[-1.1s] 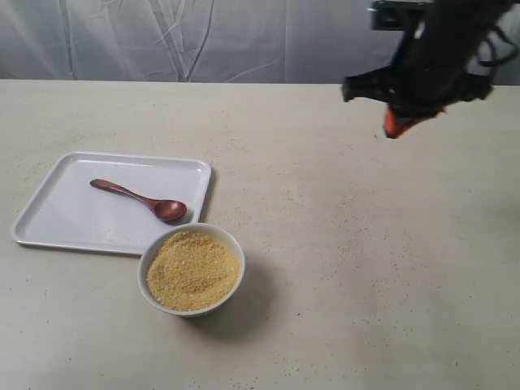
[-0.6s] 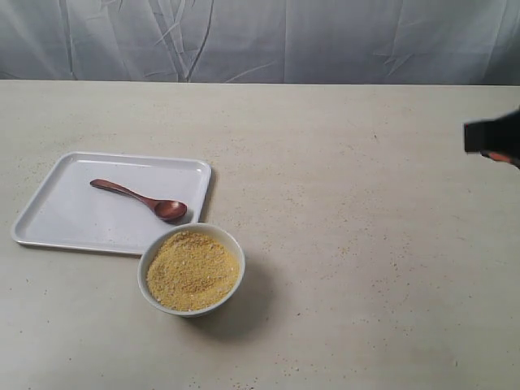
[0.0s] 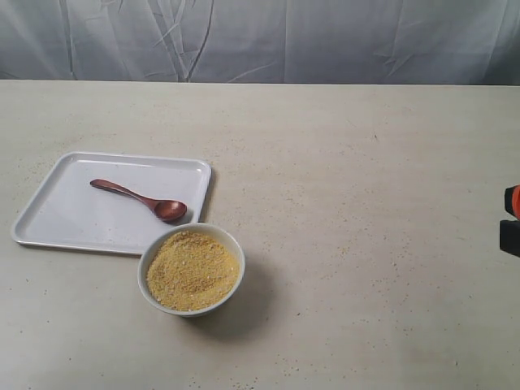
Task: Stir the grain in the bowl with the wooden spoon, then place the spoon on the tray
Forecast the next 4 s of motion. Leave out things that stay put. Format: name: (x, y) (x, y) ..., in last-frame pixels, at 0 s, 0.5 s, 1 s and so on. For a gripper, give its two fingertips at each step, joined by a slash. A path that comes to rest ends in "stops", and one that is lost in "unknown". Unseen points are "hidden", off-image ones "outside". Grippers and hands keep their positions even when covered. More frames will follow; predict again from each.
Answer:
robot's right gripper: (514, 197)/(515, 197) outside outside outside outside outside outside outside outside

